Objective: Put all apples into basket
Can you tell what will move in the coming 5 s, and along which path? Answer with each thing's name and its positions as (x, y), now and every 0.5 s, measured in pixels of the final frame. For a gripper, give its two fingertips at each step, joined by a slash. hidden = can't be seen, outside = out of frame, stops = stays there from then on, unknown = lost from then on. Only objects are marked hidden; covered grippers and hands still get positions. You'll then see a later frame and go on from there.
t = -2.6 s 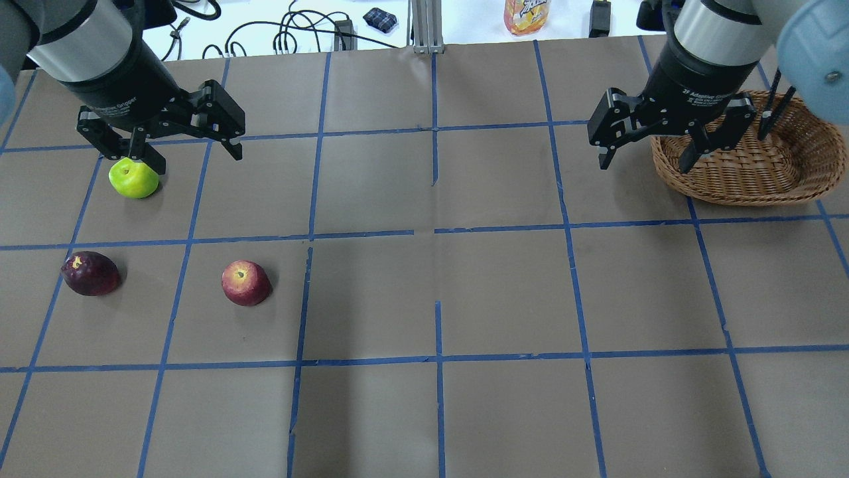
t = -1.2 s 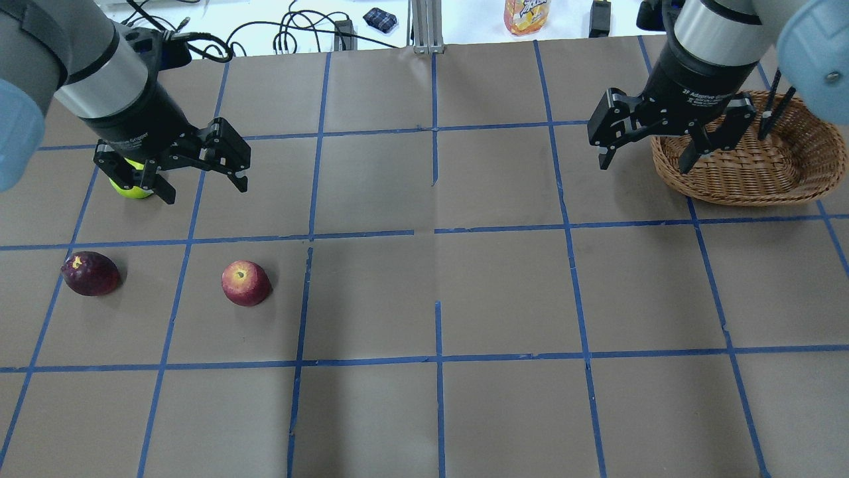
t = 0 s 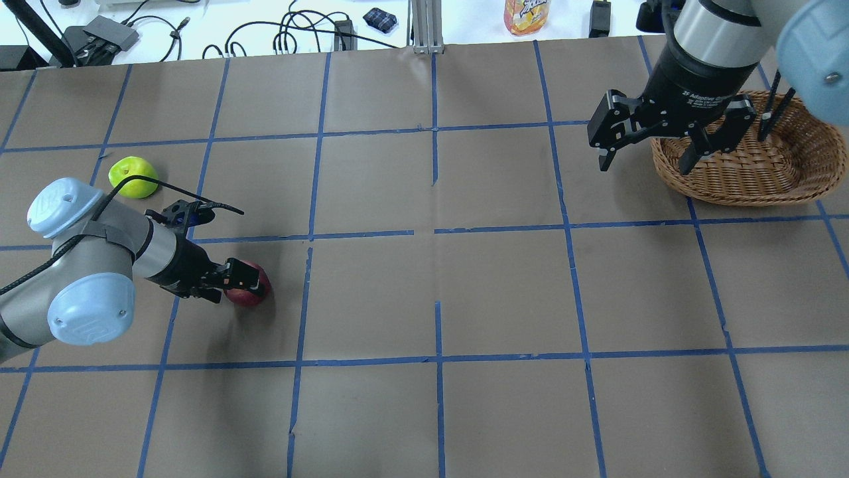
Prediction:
red apple: (245, 283) (250, 276) (261, 260) (271, 245) (327, 227) (405, 212) (421, 212) stops
robot's left gripper: (222, 297)/(262, 291) (228, 285)/(266, 279) (229, 279)/(267, 273) (239, 253)/(272, 244) (338, 211)/(373, 197) (394, 211)/(429, 200) (382, 202)/(423, 187) (263, 172)/(308, 165) (130, 175)/(177, 182) (69, 212)/(118, 221) (5, 250)/(56, 259)
robot's right gripper: (604, 166)/(677, 170) (604, 166)/(677, 169) (604, 166)/(677, 169) (604, 165)/(677, 169) (605, 166)/(678, 169) (609, 172)/(682, 175) (605, 174)/(676, 176) (569, 162)/(634, 164) (474, 178)/(530, 180) (411, 193)/(461, 199) (392, 206)/(439, 212)

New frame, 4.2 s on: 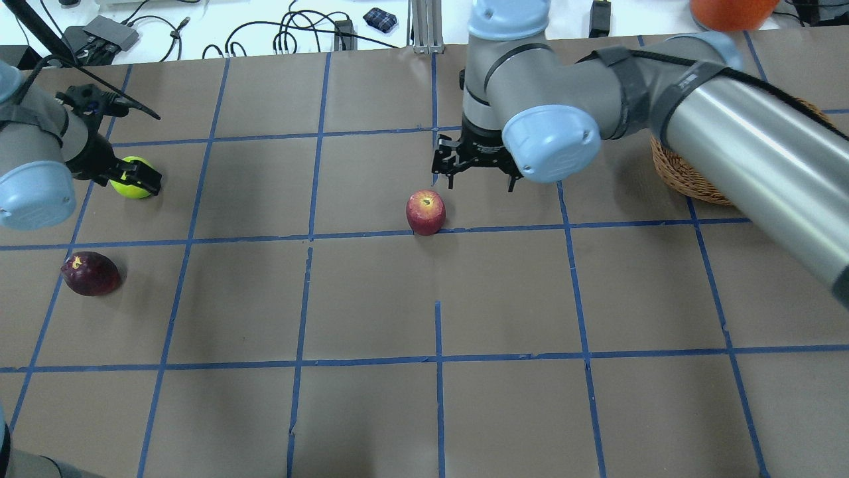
red apple: (426, 212) (426, 212) (426, 212) (426, 212) (425, 214) (424, 200) (529, 175) (659, 149) (780, 125) (786, 134) (788, 142)
dark purple-red apple: (92, 274) (92, 274) (92, 274) (92, 274) (92, 274) (92, 274) (148, 245) (219, 210) (288, 178) (324, 181) (347, 186)
robot's left gripper: (98, 190)/(145, 198) (27, 230)/(78, 240) (8, 259)/(58, 266) (38, 257)/(82, 264) (67, 262)/(107, 267) (76, 267)/(113, 272) (74, 255)/(105, 259) (146, 202)/(179, 194) (275, 181)/(308, 166) (326, 183)/(360, 170) (333, 187)/(366, 173)
robot's right gripper: (439, 188)/(492, 192) (397, 200)/(445, 207) (393, 207)/(440, 212) (405, 208)/(451, 212) (403, 209)/(446, 213) (416, 180)/(453, 186) (535, 112)/(576, 120) (685, 110)/(731, 108) (759, 127)/(803, 120) (772, 137)/(814, 129) (767, 146)/(808, 138)

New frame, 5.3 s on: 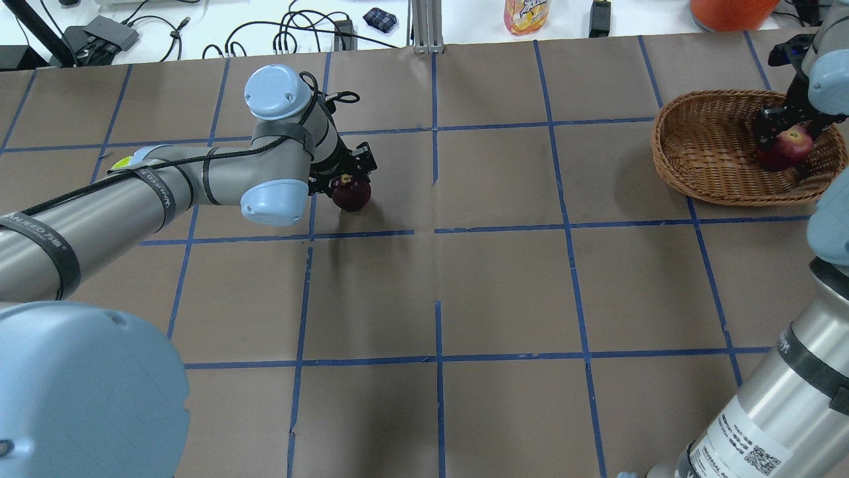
dark purple-red apple: (350, 190) (325, 195) (309, 201) (303, 219) (306, 205) stops
robot's left gripper: (329, 192)/(362, 178) (280, 197)/(325, 183) (180, 174)/(232, 168) (86, 182)/(138, 180) (59, 168)/(101, 170) (74, 160)/(112, 162) (77, 149)/(114, 150) (105, 146)/(143, 146) (121, 157)/(157, 157) (115, 172)/(153, 172) (118, 178)/(152, 178)
robot's right gripper: (767, 147)/(813, 138) (768, 131)/(822, 120) (632, 111)/(687, 108) (500, 120)/(553, 129) (410, 145)/(460, 157) (338, 182)/(387, 193) (316, 194)/(358, 217) (307, 188)/(336, 223) (300, 183)/(320, 221) (296, 186)/(314, 224) (291, 175)/(309, 213)

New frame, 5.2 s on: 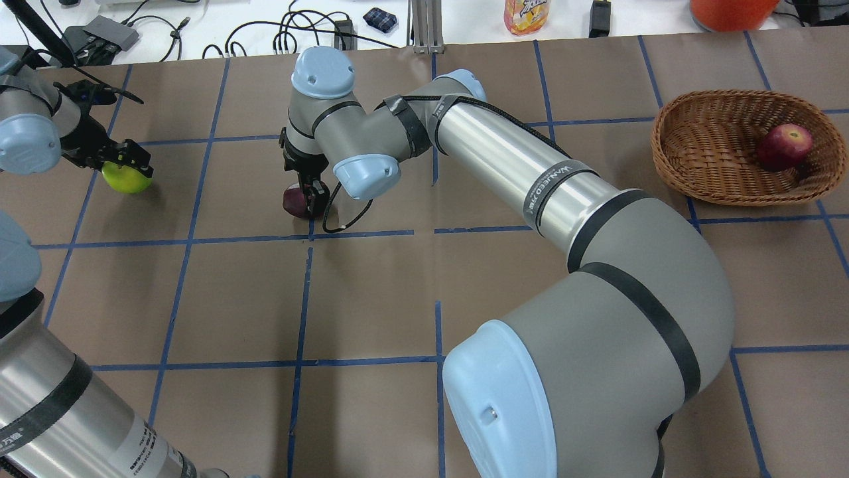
dark purple-red apple: (306, 200) (306, 201) (309, 198) (340, 184) (429, 162) (519, 140) (638, 118) (714, 113) (748, 132) (747, 142) (744, 143)
green apple: (127, 173) (126, 170) (124, 168) (137, 167) (187, 166) (237, 165) (286, 172) (306, 185) (313, 200) stops
robot's left gripper: (114, 174)/(149, 174) (111, 169)/(146, 169) (111, 168)/(146, 168) (110, 167)/(146, 167) (124, 163)/(160, 163) (209, 162)/(248, 156) (274, 173)/(314, 164) (293, 196)/(331, 187) (289, 207)/(332, 196) (236, 165)/(284, 154) (146, 140)/(200, 134)
robot's right gripper: (291, 171)/(308, 210) (295, 177)/(312, 215) (299, 183)/(313, 214) (318, 170)/(334, 200) (386, 157)/(411, 181) (486, 138)/(522, 151) (620, 113)/(665, 115) (720, 116)/(766, 110) (741, 135)/(782, 127) (737, 140)/(777, 132) (722, 125)/(771, 115)

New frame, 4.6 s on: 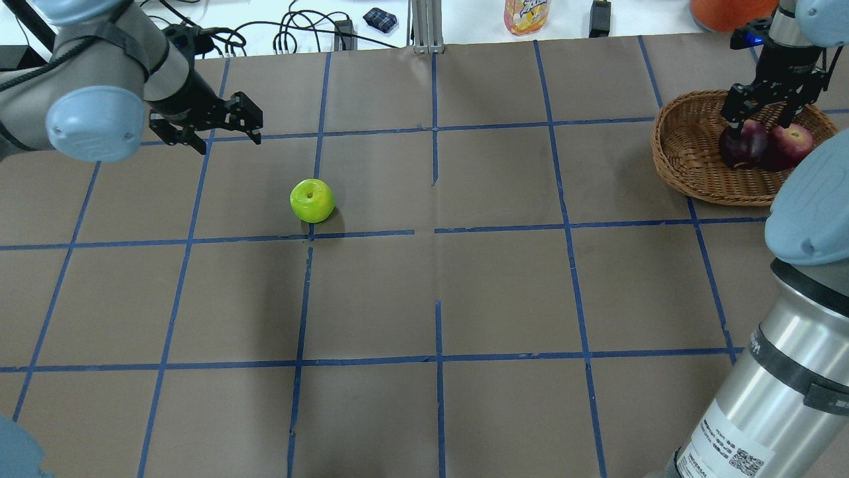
green apple: (312, 200) (312, 200) (312, 200) (312, 200) (312, 200) (312, 200) (312, 200) (312, 200) (313, 198) (318, 193) (376, 152)
robot's left gripper: (208, 151)/(258, 141) (118, 144)/(173, 138) (117, 160)/(176, 147) (117, 140)/(184, 131) (93, 140)/(162, 128) (92, 141)/(159, 127) (87, 143)/(154, 126) (90, 143)/(155, 126) (81, 142)/(148, 125) (79, 145)/(146, 128) (91, 153)/(156, 137)
robot's right gripper: (735, 137)/(781, 127) (700, 117)/(750, 107) (563, 110)/(615, 110) (448, 124)/(498, 136) (370, 150)/(413, 169) (320, 170)/(358, 195) (303, 176)/(338, 204) (296, 177)/(330, 205) (296, 188)/(329, 214) (309, 177)/(339, 200) (378, 131)/(413, 152)

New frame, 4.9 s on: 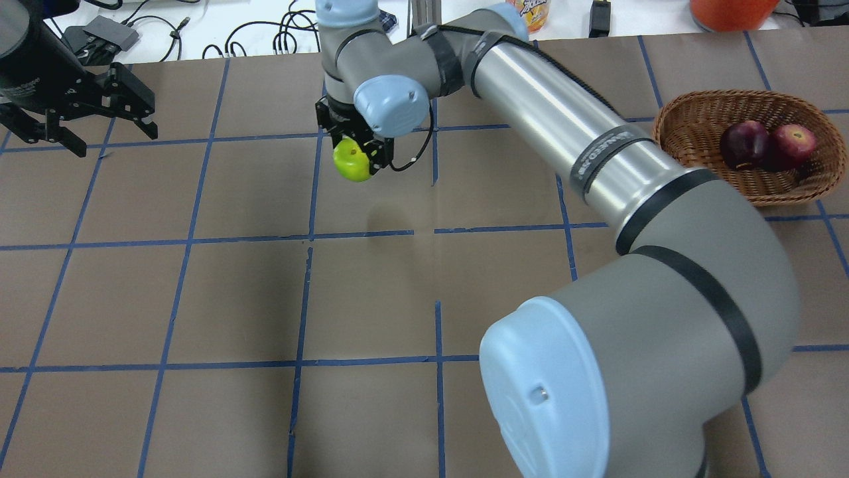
green apple: (354, 159) (496, 112) (628, 95) (700, 105) (713, 122) (709, 139) (704, 148) stops
robot's left gripper: (89, 152)/(155, 136) (94, 154)/(159, 138) (171, 160)/(234, 148) (228, 165)/(294, 159) (216, 168)/(285, 164) (202, 169)/(273, 166) (196, 162)/(267, 157) (196, 161)/(267, 156) (197, 159)/(267, 152) (213, 159)/(280, 147) (185, 154)/(252, 141)
robot's right gripper: (363, 137)/(397, 158) (473, 107)/(515, 120) (622, 92)/(668, 98) (699, 116)/(744, 118) (698, 132)/(742, 135) (694, 128)/(739, 130) (683, 102)/(735, 102) (591, 87)/(650, 83) (563, 141)/(626, 138) (589, 183)/(656, 183) (596, 171)/(667, 174)

